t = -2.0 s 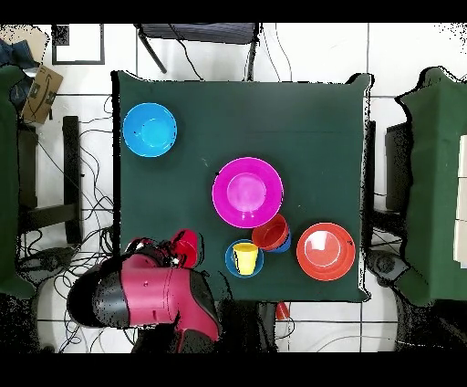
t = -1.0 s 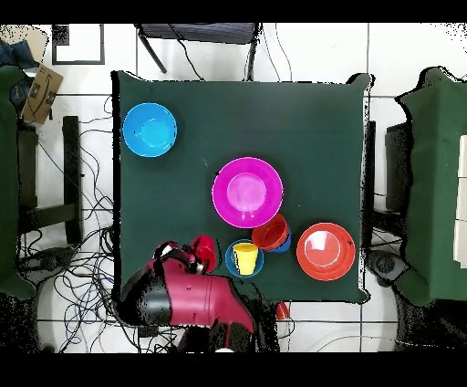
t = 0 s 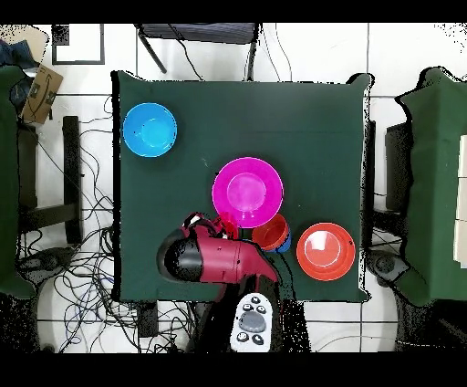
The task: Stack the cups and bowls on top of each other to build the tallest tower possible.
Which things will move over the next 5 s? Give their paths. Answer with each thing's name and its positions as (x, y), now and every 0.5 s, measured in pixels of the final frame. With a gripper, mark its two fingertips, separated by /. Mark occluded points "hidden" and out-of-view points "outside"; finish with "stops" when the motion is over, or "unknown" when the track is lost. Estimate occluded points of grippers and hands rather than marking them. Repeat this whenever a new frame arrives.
small red cup: (225, 227) (233, 217) (238, 208) (241, 208) (244, 206) stops
gripper: (216, 220)/(216, 220) (227, 209)/(227, 209) (229, 209)/(229, 209) (232, 201)/(232, 201) (236, 196)/(236, 196) (230, 195)/(241, 202) (228, 197)/(240, 203) (226, 192)/(238, 199) (226, 182)/(238, 190) (230, 190)/(242, 198) (254, 199)/(266, 208)

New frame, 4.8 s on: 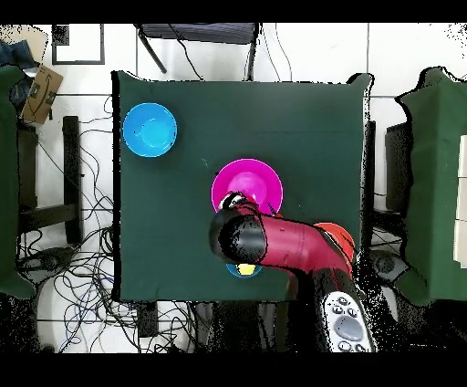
small red-orange bowl: (270, 231) hidden (270, 231) (270, 231) (271, 230) (269, 231) (267, 231) (267, 232) (266, 232) (264, 233) (252, 242)
small teal-blue bowl: (244, 258) (244, 258) (244, 258) (244, 258) (244, 258) (244, 258) (243, 260) (242, 261) (242, 261) (241, 262) (236, 270)
yellow cup: (245, 258) (245, 258) (245, 258) (245, 258) (245, 258) (245, 258) (244, 260) (243, 261) (242, 261) (241, 262) (235, 269)
gripper: (242, 196)/(254, 206) (268, 204)/(280, 213) (278, 216)/(290, 224) (275, 225)/(287, 231) (283, 229)/(295, 235) (278, 233)/(290, 238) (270, 235)/(282, 240) (268, 239)/(280, 244) (270, 239)/(279, 244) (269, 239)/(279, 244) (268, 249)/(271, 251)

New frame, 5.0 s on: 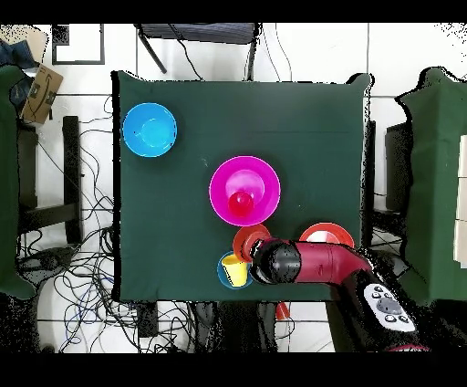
small red-orange bowl: (252, 242) (246, 244) (239, 227) (225, 197) (208, 178) (206, 178) (212, 180) (216, 182) (220, 181) (230, 179) (235, 180)
gripper: (267, 250)/(270, 251) (264, 258)/(267, 259) (259, 234)/(261, 235) (247, 201)/(248, 202) (230, 181)/(232, 181) (227, 177)/(228, 178) (233, 182)/(235, 182) (239, 184)/(240, 184) (241, 183)/(243, 183) (252, 181)/(253, 181) (255, 182)/(257, 182)

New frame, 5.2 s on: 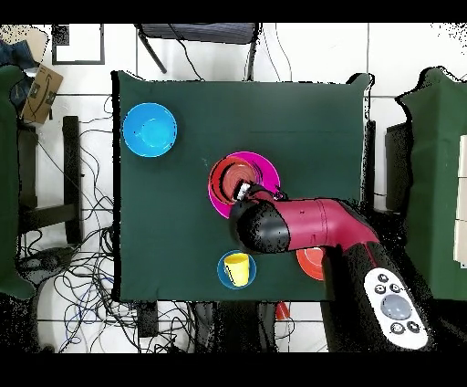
small red-orange bowl: (235, 181) (231, 188) (228, 192) (227, 192) (229, 191) (241, 187) (242, 185) (233, 187) (227, 189) (221, 192) (216, 195)
gripper: (255, 184)/(256, 184) (251, 191)/(252, 192) (248, 195)/(249, 195) (245, 194)/(247, 194) (246, 193)/(247, 194) (258, 194)/(260, 194) (258, 191)/(259, 192) (251, 189)/(252, 190) (243, 192)/(244, 192) (240, 193)/(241, 193) (235, 195)/(236, 195)

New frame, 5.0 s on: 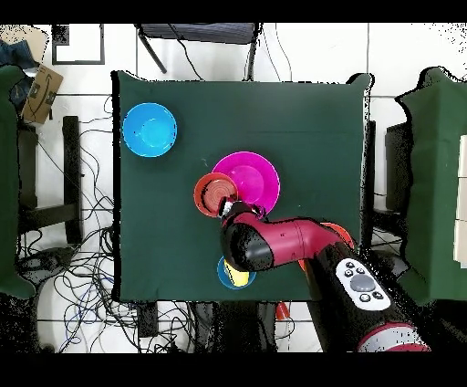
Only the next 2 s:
small red-orange bowl: (216, 195) (227, 198) (238, 203) stops
gripper: (235, 195)/(236, 195) (246, 199)/(247, 200) (259, 206)/(259, 206) stops

